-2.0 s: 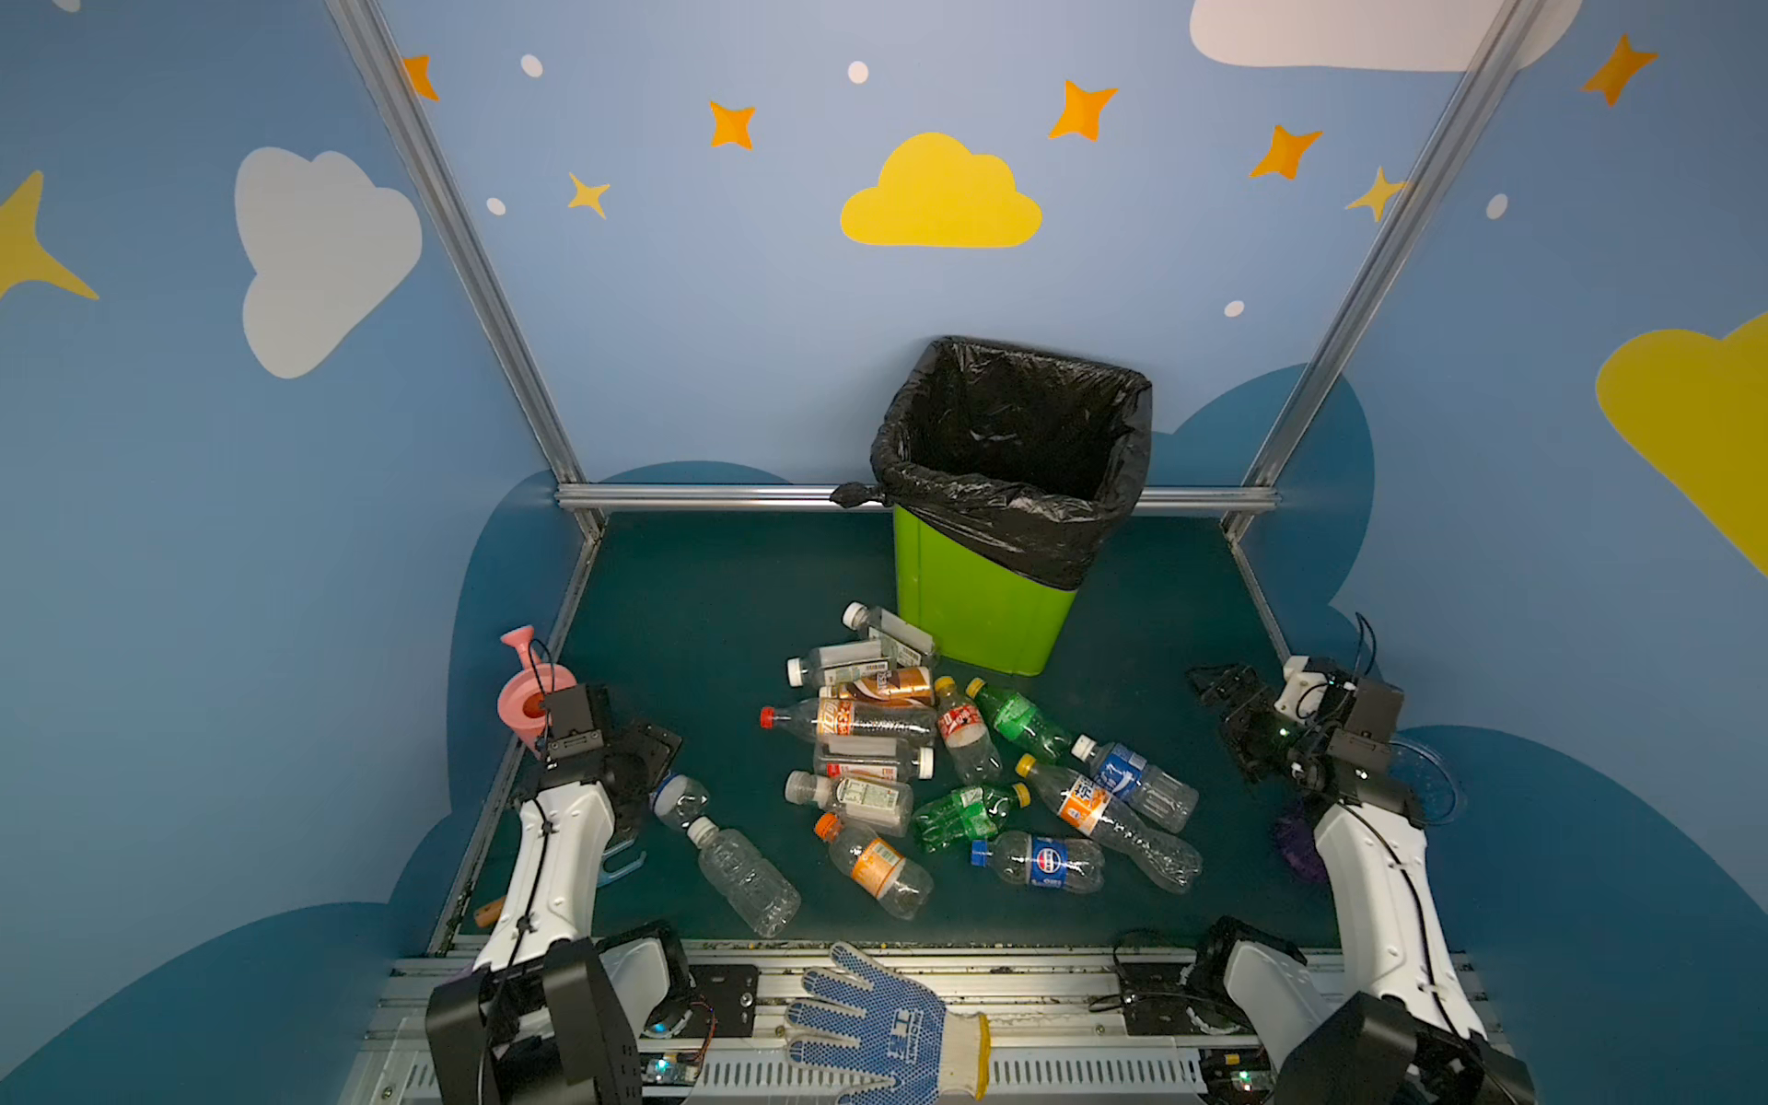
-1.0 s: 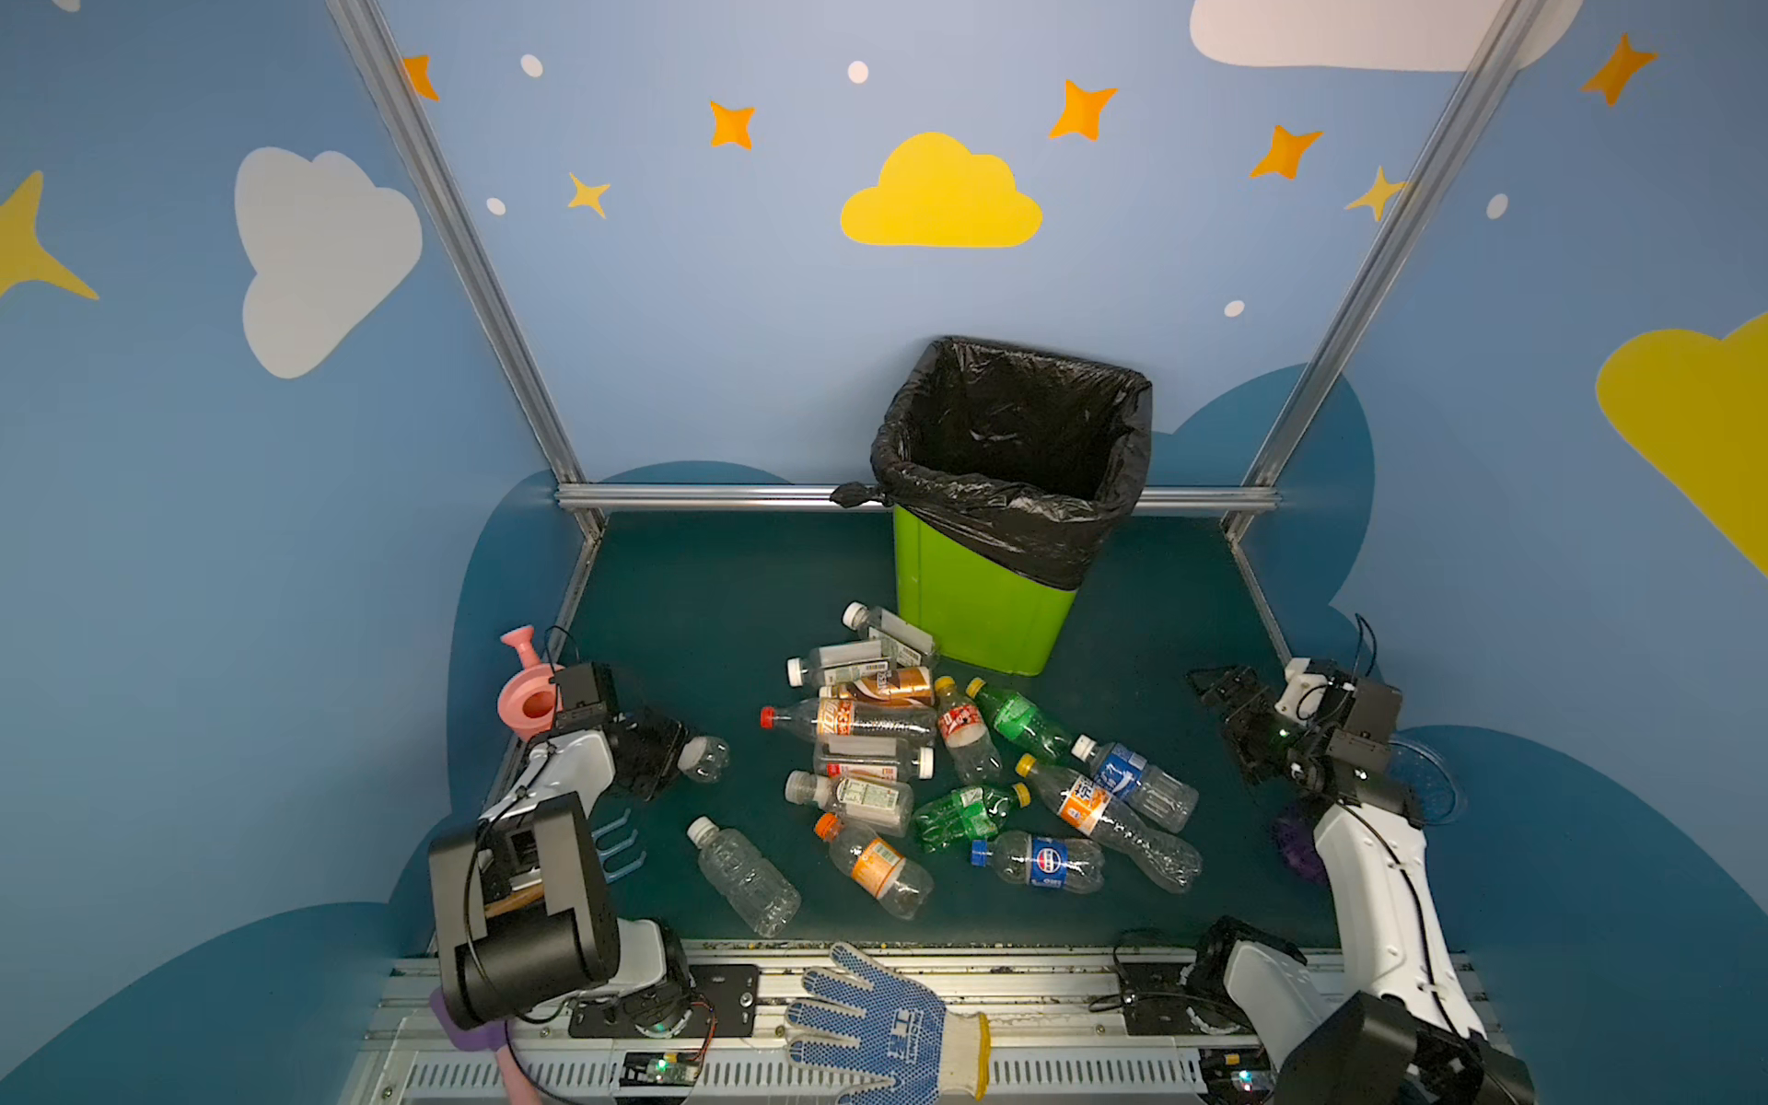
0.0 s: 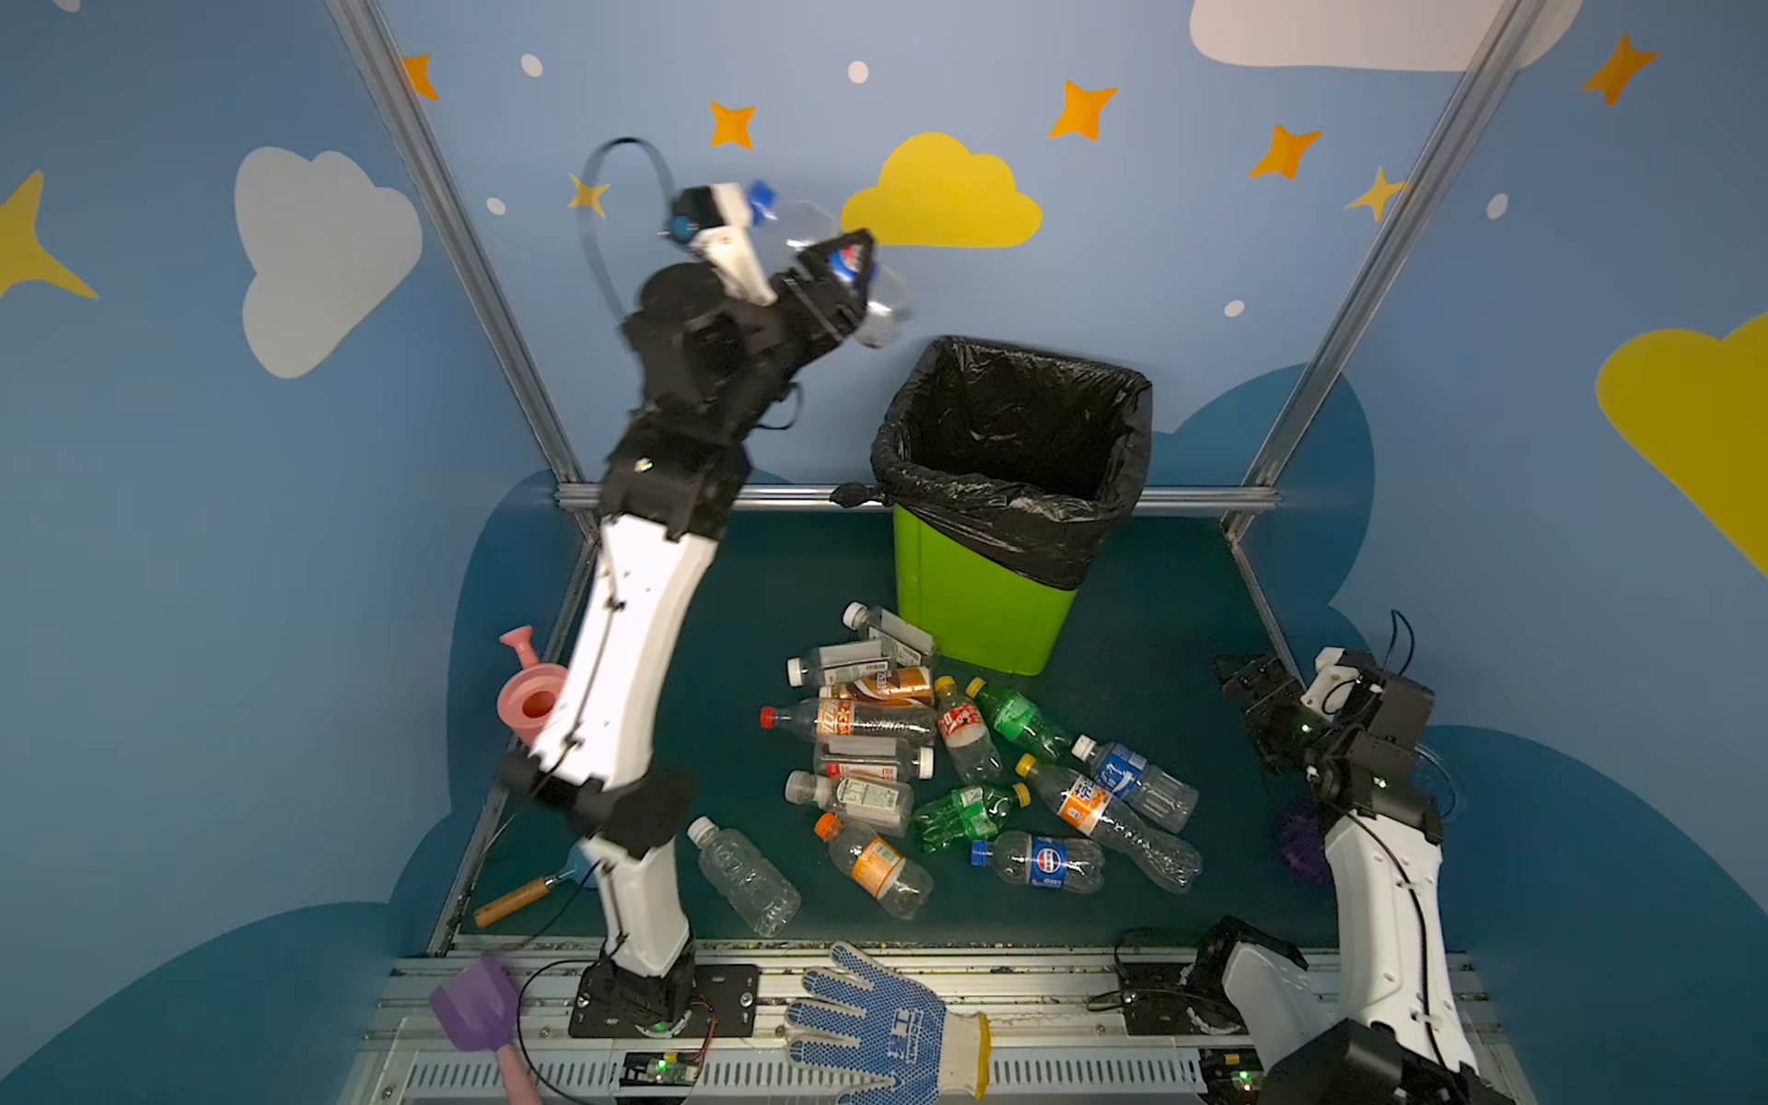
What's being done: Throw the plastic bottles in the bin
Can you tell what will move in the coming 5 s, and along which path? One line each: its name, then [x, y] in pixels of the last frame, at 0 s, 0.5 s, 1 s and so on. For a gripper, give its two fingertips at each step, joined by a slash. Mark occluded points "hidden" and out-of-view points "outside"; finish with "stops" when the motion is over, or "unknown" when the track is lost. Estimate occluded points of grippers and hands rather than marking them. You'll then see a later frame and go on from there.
clear unlabelled bottle with white cap: [743, 876] [743, 876] [743, 876] [743, 876] [743, 876] [743, 876] [745, 873] [750, 866] [836, 685] [1318, 440] [1005, 406]
left gripper: [867, 235]/[854, 309] [940, 338]/[936, 398] [826, 390]/[827, 462] [688, 540]/[708, 585] [657, 574]/[678, 615] [644, 582]/[668, 620] [639, 582]/[665, 620] [636, 585]/[663, 623] [637, 600]/[667, 636] [682, 627]/[707, 666] [719, 633]/[741, 672]
right gripper: [1213, 663]/[1271, 657] [1215, 662]/[1274, 657] [1179, 673]/[1231, 660] [1047, 715]/[1073, 672] [840, 794]/[871, 748] [741, 864]/[780, 829] [728, 882]/[771, 854] [731, 877]/[773, 849] [825, 714]/[871, 674] [1231, 460]/[1372, 465] [1040, 436]/[1075, 405]

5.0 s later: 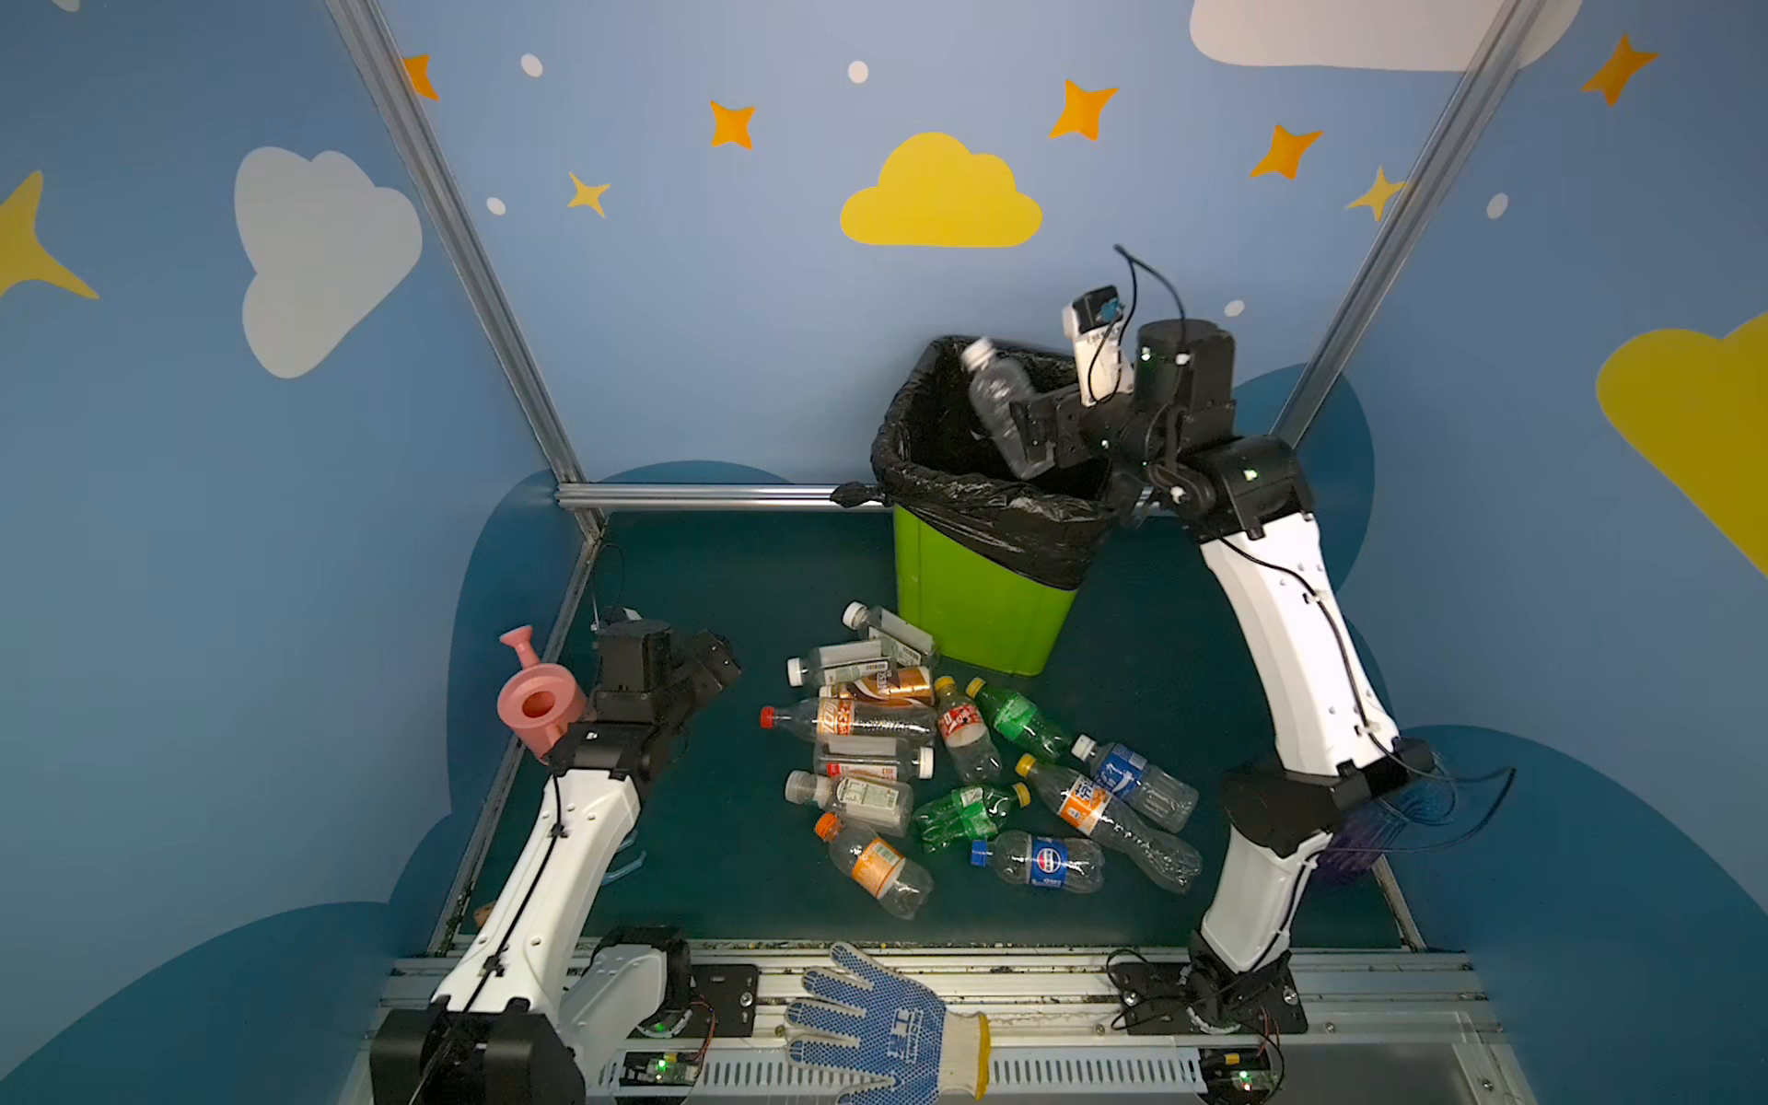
blue-label bottle with white cap: [1138, 782] [1138, 782] [1138, 782] [1138, 782] [1135, 782] [1135, 767] [1135, 751] [1155, 685] [1602, 428] [959, 453] [979, 469]
left gripper: [718, 633]/[740, 671] [729, 633]/[746, 677] [757, 673]/[771, 719] [766, 694]/[777, 735] [776, 699]/[784, 735] [771, 699]/[779, 738] stops
right gripper: [1017, 436]/[1044, 403] [1365, 428]/[1506, 423] [1166, 707]/[1184, 658] [1138, 779]/[1168, 737] [1135, 785]/[1163, 735] [1144, 781]/[1152, 728] [1152, 773]/[1146, 713] [1174, 704]/[1152, 652] [1552, 406]/[1657, 456] [1069, 417]/[1083, 370] [1200, 548]/[1207, 483]

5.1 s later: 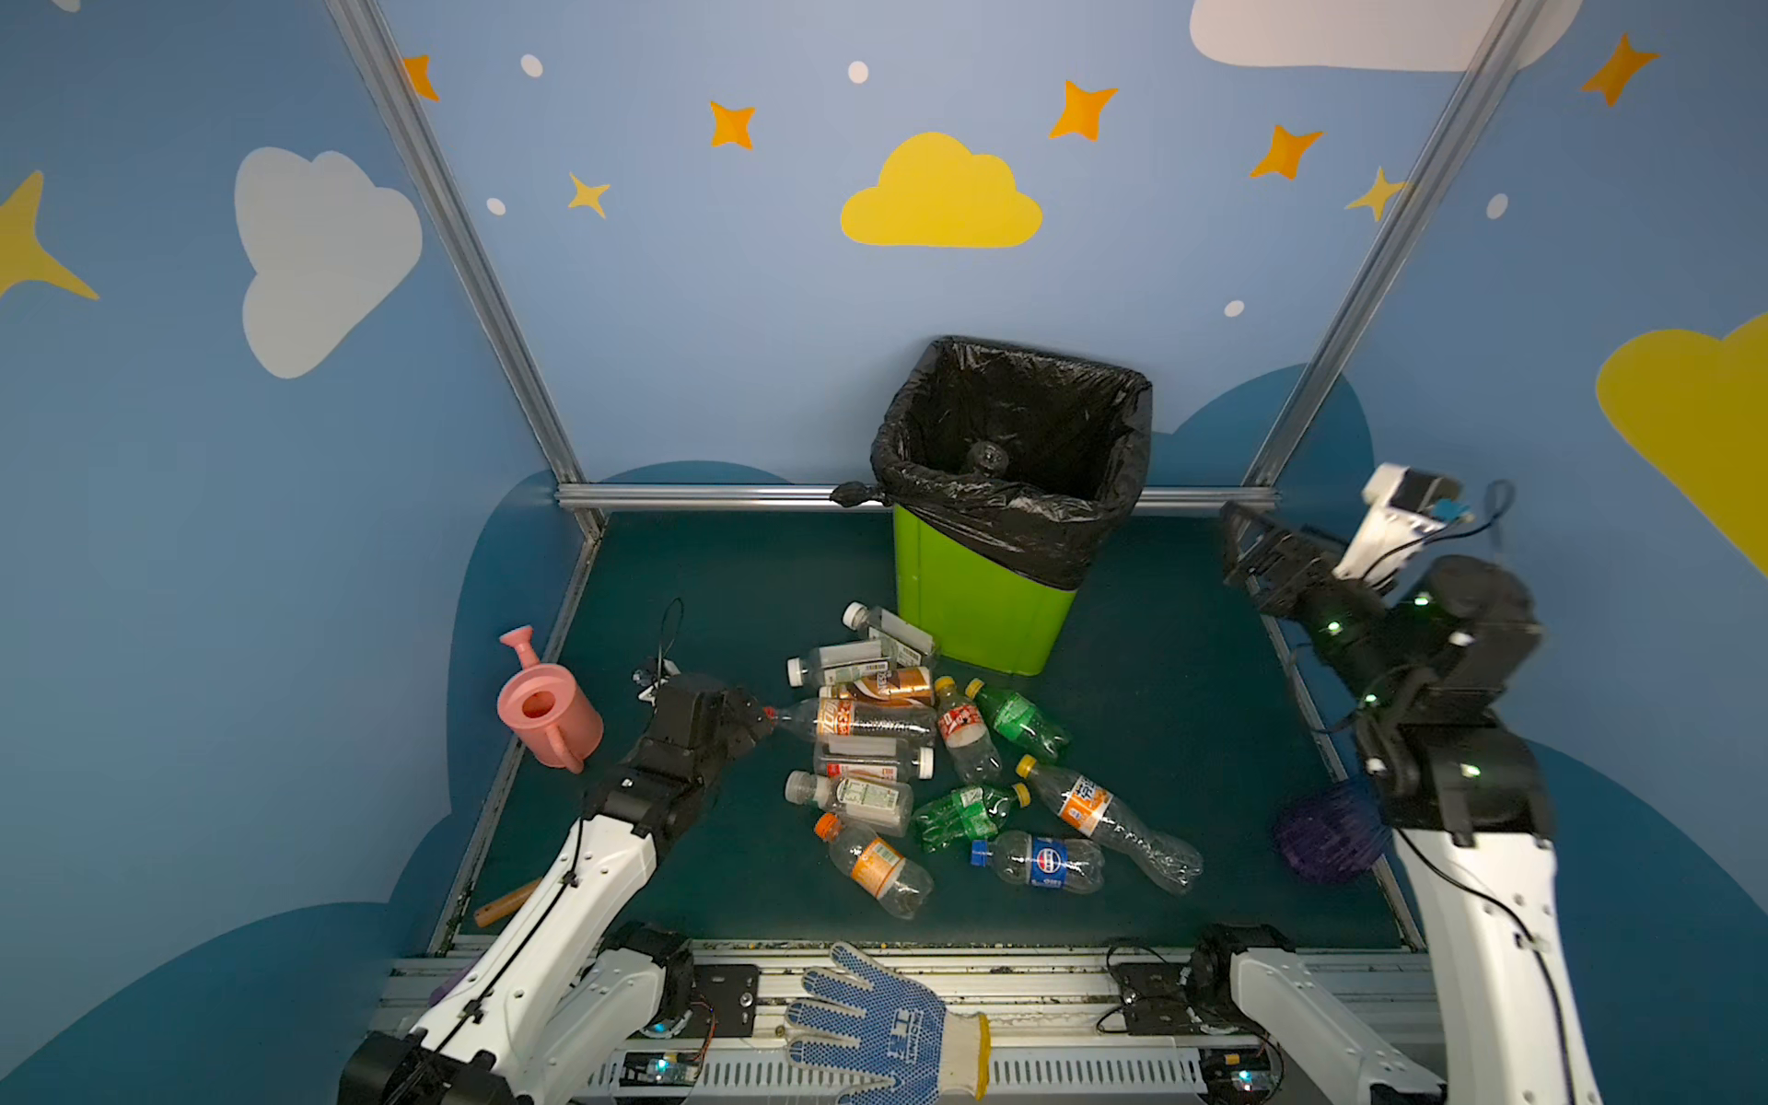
orange-label bottle with orange cap: [876, 865] [876, 865] [876, 865] [876, 865] [876, 865] [876, 865] [880, 806] [970, 609] [1177, 334] hidden hidden
left gripper: [760, 704]/[768, 738] [749, 708]/[759, 739] [736, 709]/[747, 740] [722, 706]/[733, 739] [716, 709]/[727, 743] [712, 715]/[723, 748] [710, 718]/[721, 751] [714, 717]/[725, 750] [724, 713]/[735, 746] [731, 692]/[746, 734] [821, 727]/[833, 775]
right gripper: [1226, 575]/[1232, 506] [1119, 687]/[1131, 633] [998, 783]/[1019, 743] [875, 829]/[913, 797] [849, 872]/[892, 844] [852, 880]/[895, 852] [860, 825]/[903, 793] [945, 627]/[1000, 600] [1133, 343]/[1215, 345] [1319, 359]/[1469, 336] [1313, 468]/[1440, 438]

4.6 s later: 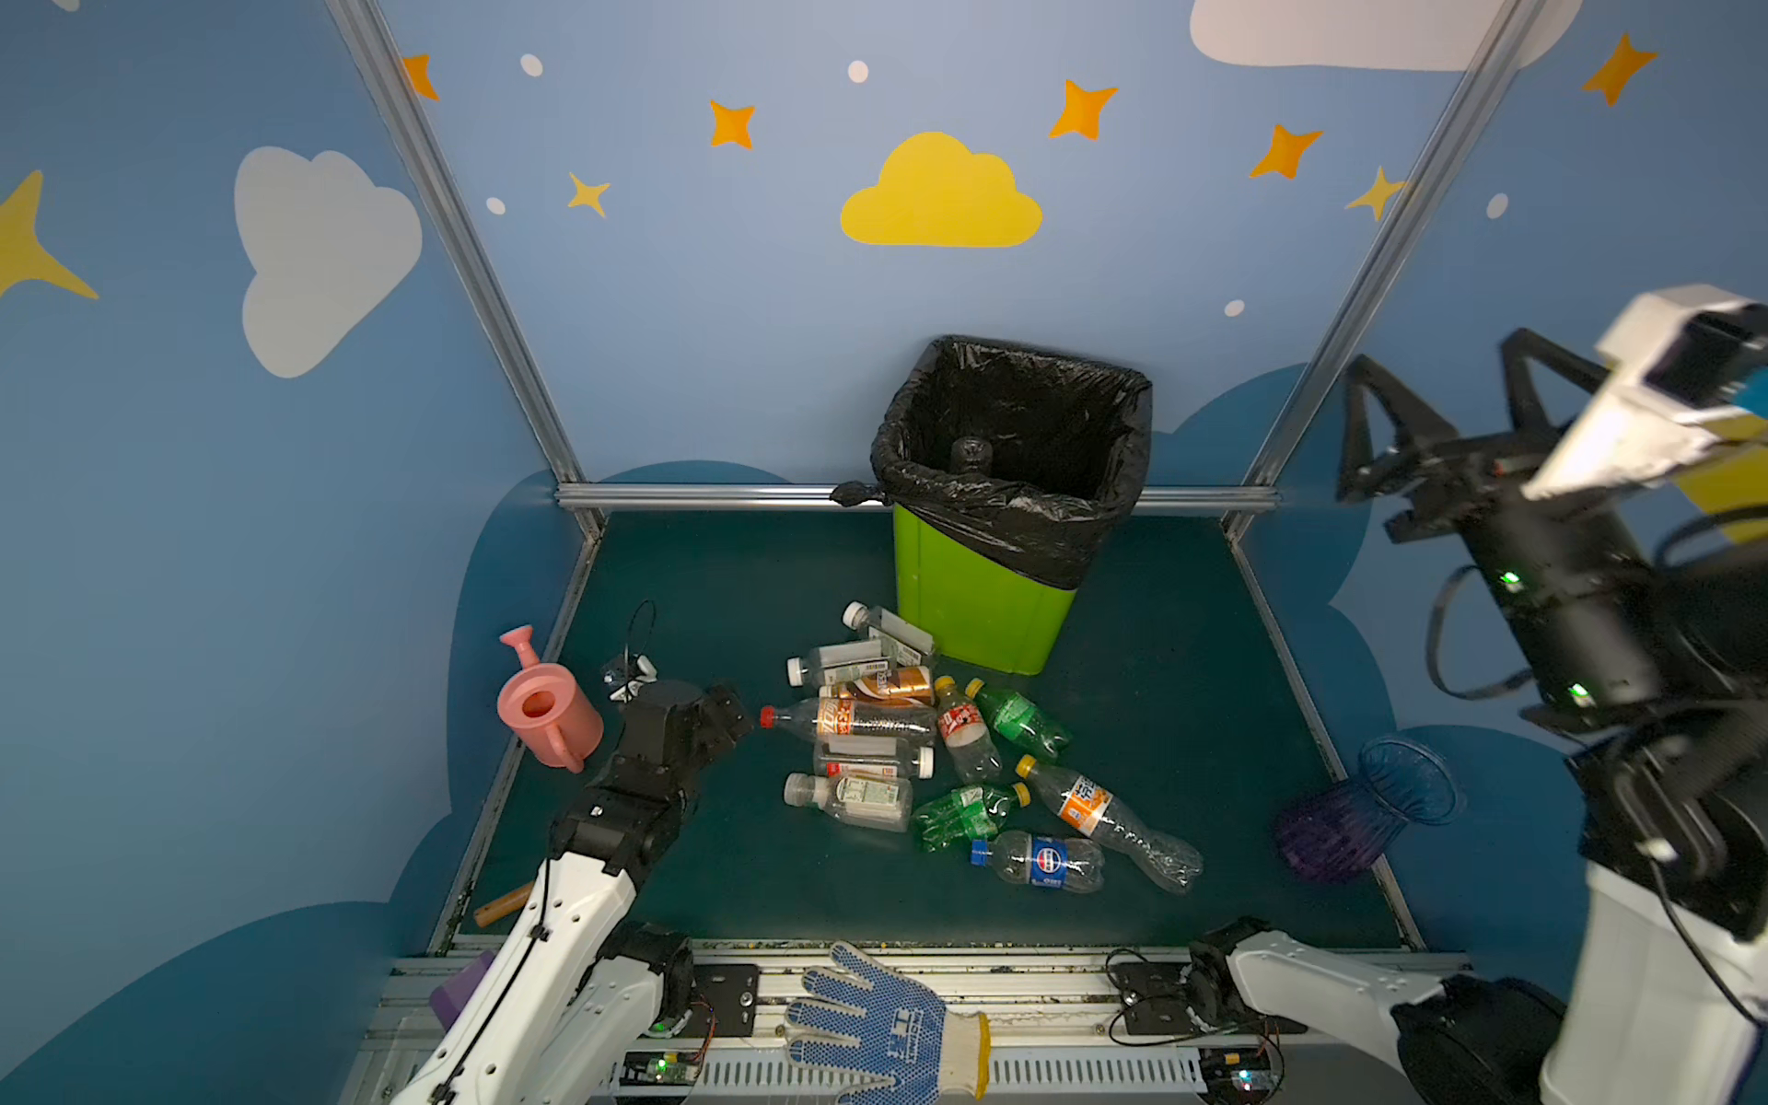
Pepsi bottle with blue cap: [1039, 862] hidden hidden hidden hidden hidden hidden hidden [724, 373] hidden hidden
left gripper: [732, 688]/[749, 732] [844, 736]/[854, 786] [955, 785]/[960, 841] [1045, 825]/[1045, 885] [1049, 830]/[1049, 888] [1052, 834]/[1052, 890] [975, 752]/[1009, 799] [790, 546]/[907, 581] [687, 365]/[861, 390] [918, 284]/[1034, 309] [938, 399]/[997, 407]
right gripper: [1356, 362]/[1519, 334] [1302, 495]/[1420, 464] [1248, 628]/[1320, 595] [1205, 735]/[1240, 699] [1205, 733]/[1241, 698] [1207, 729]/[1243, 696] [1206, 722]/[1244, 693] [1204, 705]/[1247, 684] [1201, 690]/[1250, 678] [1199, 688]/[1253, 682] [1190, 704]/[1225, 752]

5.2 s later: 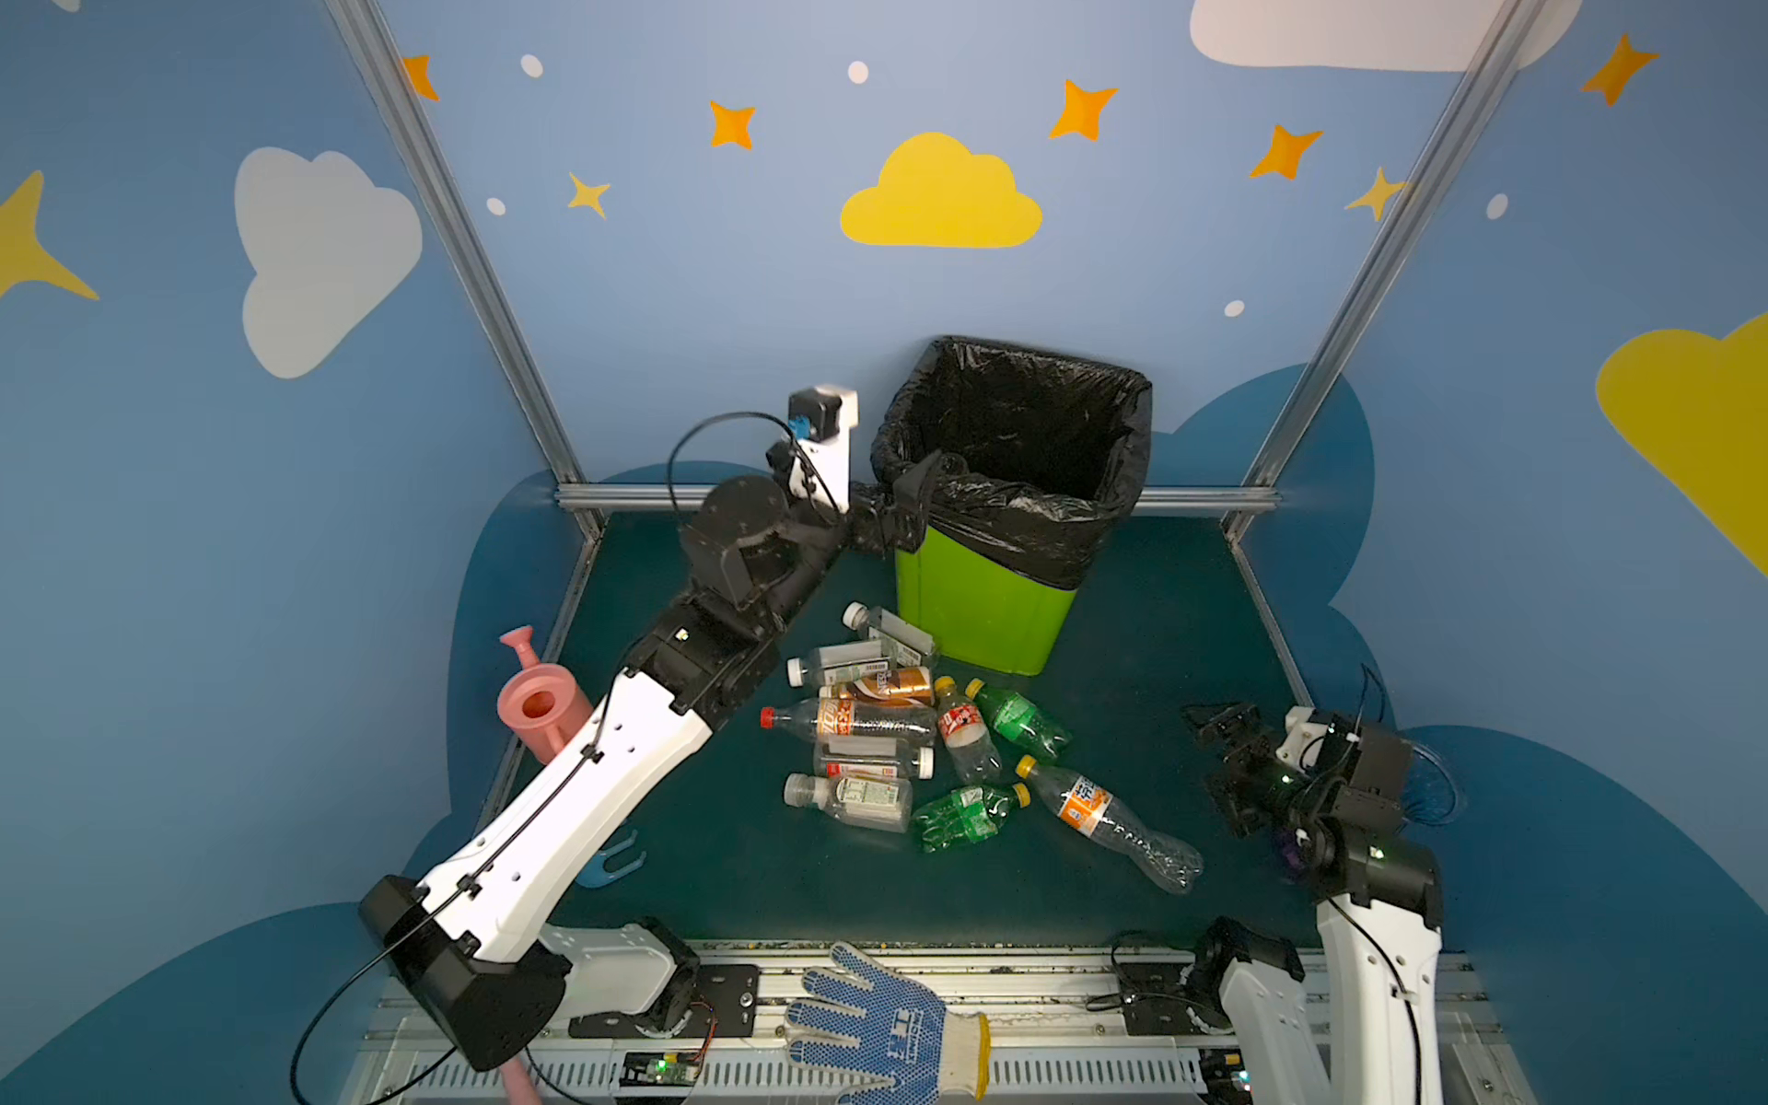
tall orange-label bottle with yellow cap: [1113, 823] [1112, 823] [1111, 822] [1113, 819] [1115, 816] [1132, 824] [1147, 828] [1165, 776] [1293, 568] [1493, 374] [1224, 419]
left gripper: [925, 464]/[961, 464] [858, 564]/[880, 595] [811, 634]/[825, 683] [794, 657]/[809, 704] [777, 681]/[794, 726] [771, 691]/[787, 735] [770, 692]/[787, 736] [767, 698]/[783, 741] [762, 709]/[773, 747] stops
right gripper: [1185, 713]/[1210, 787] [1156, 752]/[1182, 844] [1136, 777]/[1163, 875] [1130, 779]/[1155, 865] [1124, 781]/[1147, 855] [1135, 787]/[1151, 856] [1148, 791]/[1161, 859] [1169, 744]/[1184, 806] [1293, 539]/[1329, 597] [1501, 331]/[1590, 393] [1370, 383]/[1462, 423]

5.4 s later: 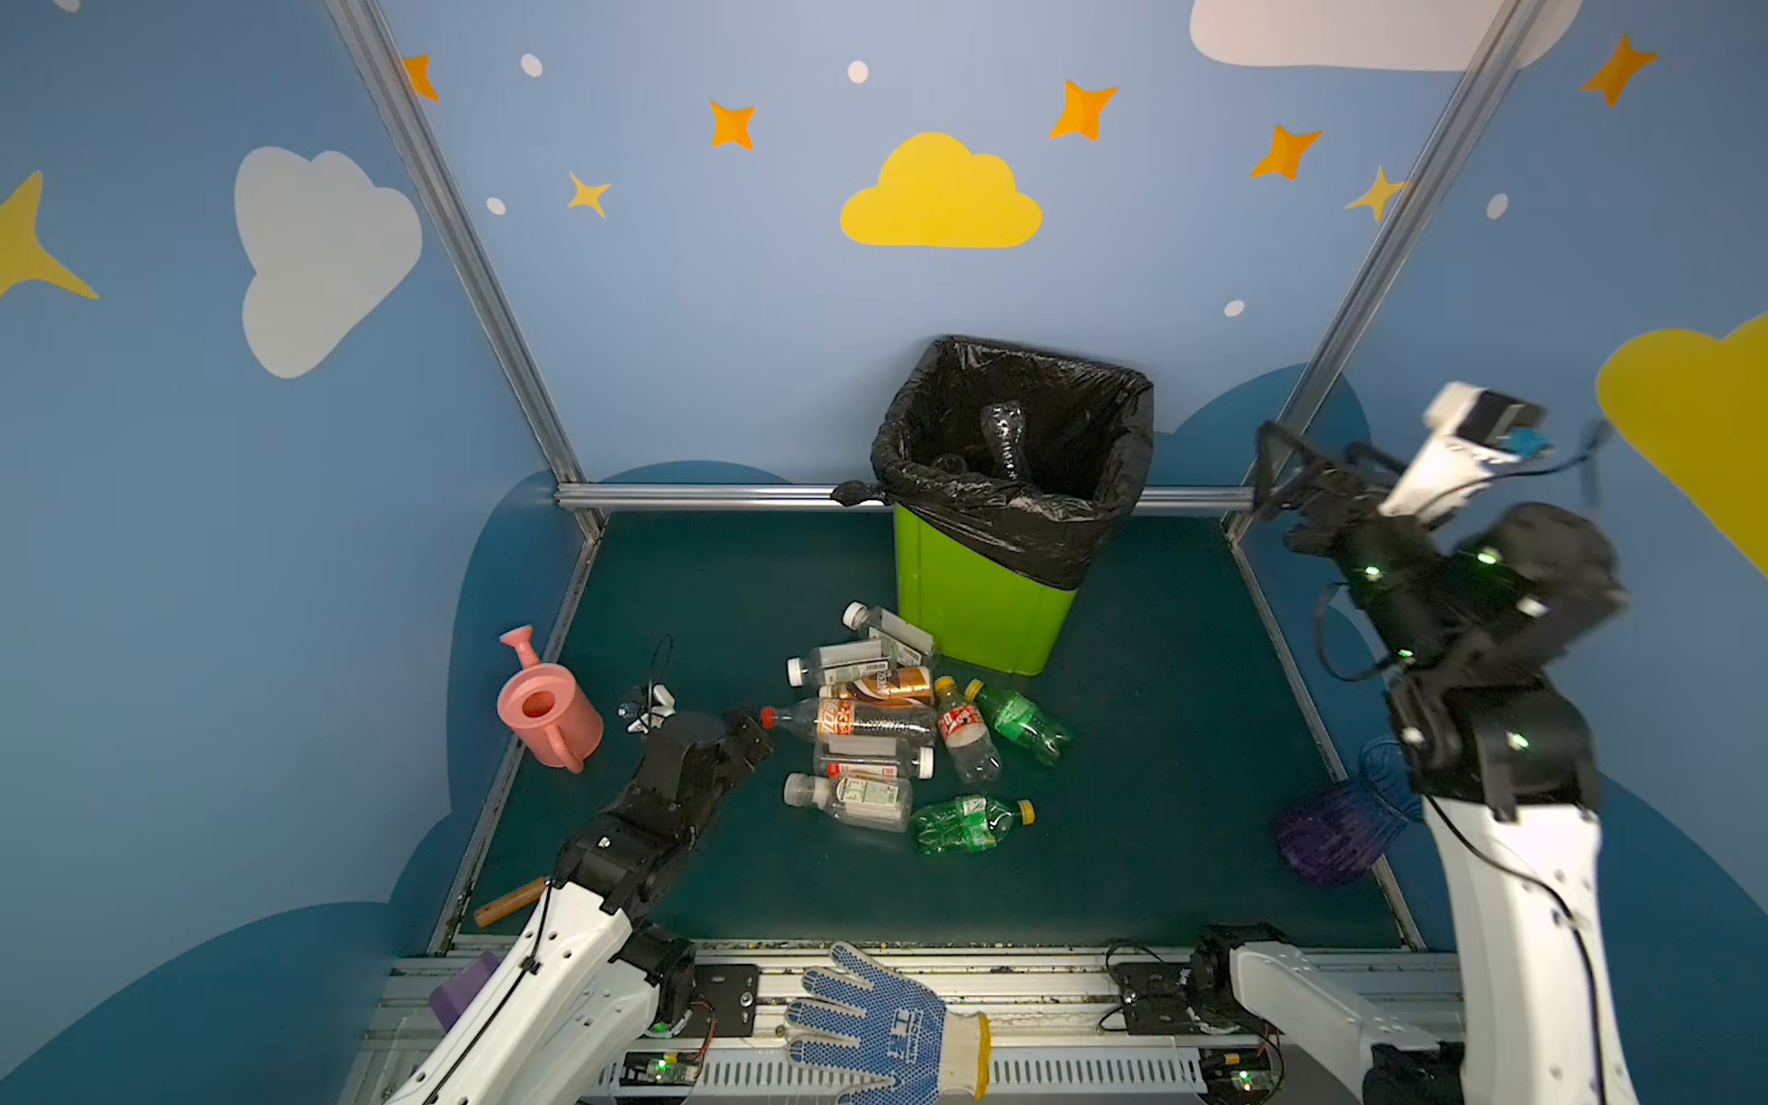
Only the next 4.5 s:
square clear bottle with white label: [851, 798] [851, 798] [851, 798] [850, 801] [834, 817] [809, 832] [798, 836] [787, 840] [787, 838] [779, 802]
left gripper: [751, 710]/[768, 751] [811, 739]/[820, 788] [862, 764]/[861, 819] [870, 774]/[853, 826] [855, 792]/[823, 838] [831, 809]/[784, 851] [823, 812]/[773, 852] [815, 815]/[763, 854] [810, 819]/[760, 854] [803, 790]/[751, 823]
right gripper: [1265, 425]/[1359, 448] [1224, 587]/[1279, 572] [1191, 718]/[1217, 675] [1195, 730]/[1225, 692] [1202, 733]/[1234, 697] stops

